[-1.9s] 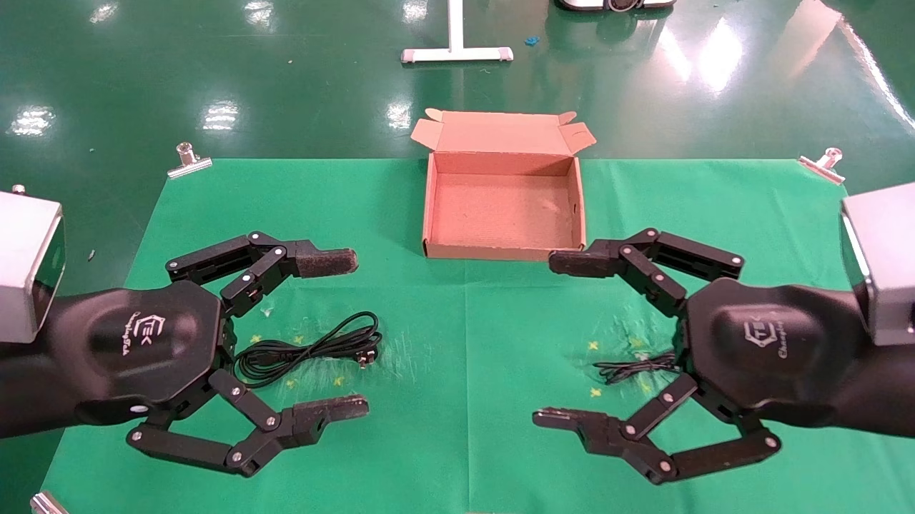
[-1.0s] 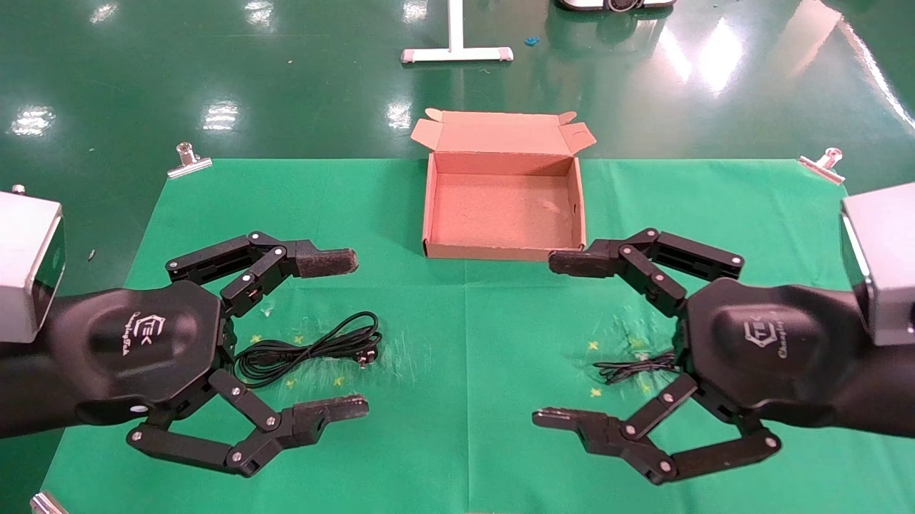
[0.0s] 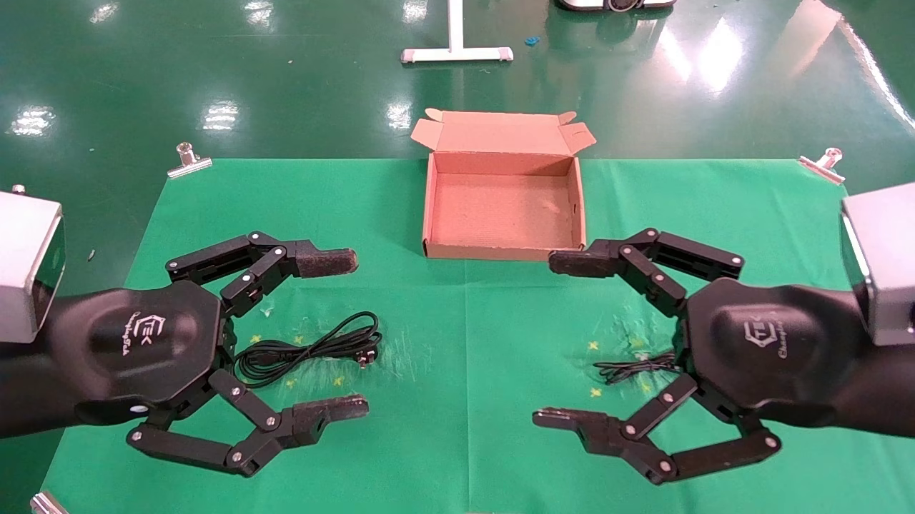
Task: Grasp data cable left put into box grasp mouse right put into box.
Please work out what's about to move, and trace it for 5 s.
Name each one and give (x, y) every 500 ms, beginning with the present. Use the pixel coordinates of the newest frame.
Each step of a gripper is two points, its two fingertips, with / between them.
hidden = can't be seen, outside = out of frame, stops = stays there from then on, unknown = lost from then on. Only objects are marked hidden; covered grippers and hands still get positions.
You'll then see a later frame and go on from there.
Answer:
robot's left gripper: (351, 397)/(344, 281) (351, 397)/(344, 281) (351, 398)/(344, 282) (346, 434)/(342, 350) (312, 386)/(307, 327) (305, 363)/(296, 309) (305, 362)/(295, 308) (305, 362)/(295, 308) (305, 362)/(295, 308) (306, 359)/(297, 312) (307, 350)/(302, 321)
robot's right gripper: (560, 399)/(569, 283) (560, 399)/(569, 283) (561, 399)/(570, 283) (580, 392)/(594, 298) (602, 394)/(617, 307) (621, 396)/(637, 313) (655, 406)/(664, 340) (639, 385)/(648, 326) (639, 388)/(648, 331) (638, 385)/(646, 332) (635, 376)/(641, 340)

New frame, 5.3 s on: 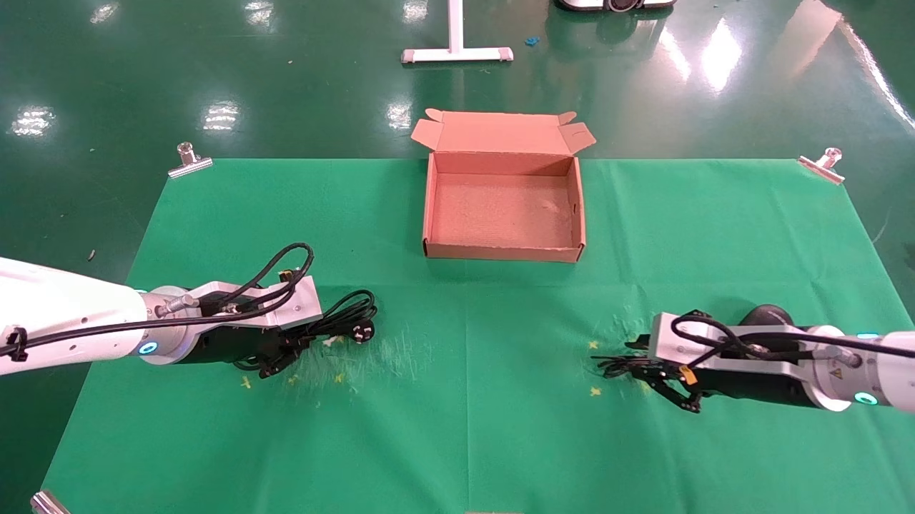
coiled black data cable: (307, 333) (320, 309) (443, 217) (506, 205) (505, 222) (502, 230) stops
black wired mouse: (765, 336) (757, 334) (741, 300) (703, 251) (679, 218) (603, 207) (508, 211) (484, 227) (477, 227) stops
robot's left gripper: (307, 343)/(304, 328) (323, 315)/(321, 308) (438, 220)/(436, 212) (507, 216)/(506, 209) (483, 191)/(481, 178) (368, 146)/(357, 114) (339, 165)/(319, 111) stops
robot's right gripper: (635, 368)/(638, 347) (638, 328)/(639, 323) (687, 213)/(688, 210) (741, 161)/(742, 157) (727, 118)/(729, 114) (621, 81)/(623, 77) (504, 126)/(505, 123) (512, 186)/(513, 183) (511, 191)/(513, 182) (504, 228)/(513, 197) (506, 273)/(524, 214)

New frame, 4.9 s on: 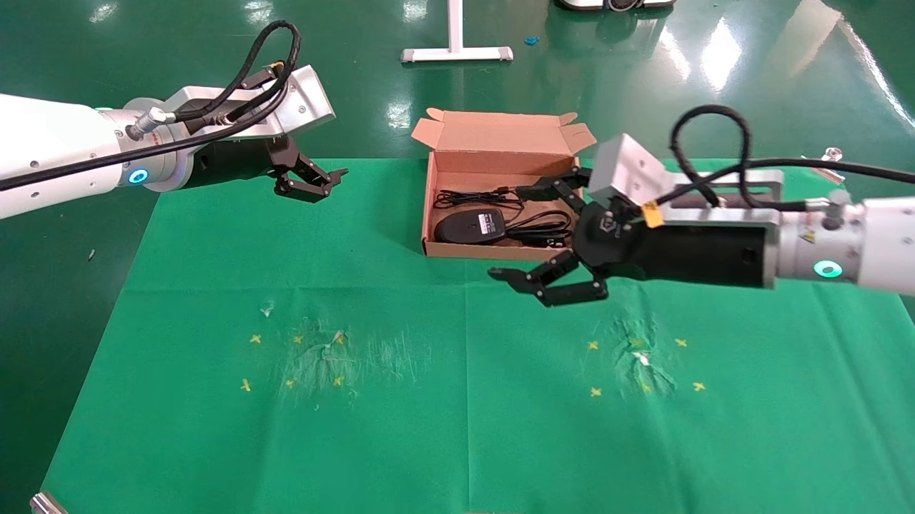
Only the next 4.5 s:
robot's left gripper: (337, 169)/(313, 107) (343, 200)/(319, 142) (367, 276)/(345, 220) (391, 332)/(370, 268) (389, 371)/(375, 285) (343, 402)/(338, 280) stops
robot's right gripper: (504, 264)/(521, 210) (516, 309)/(536, 233) (543, 367)/(557, 266) (560, 399)/(569, 283) stops

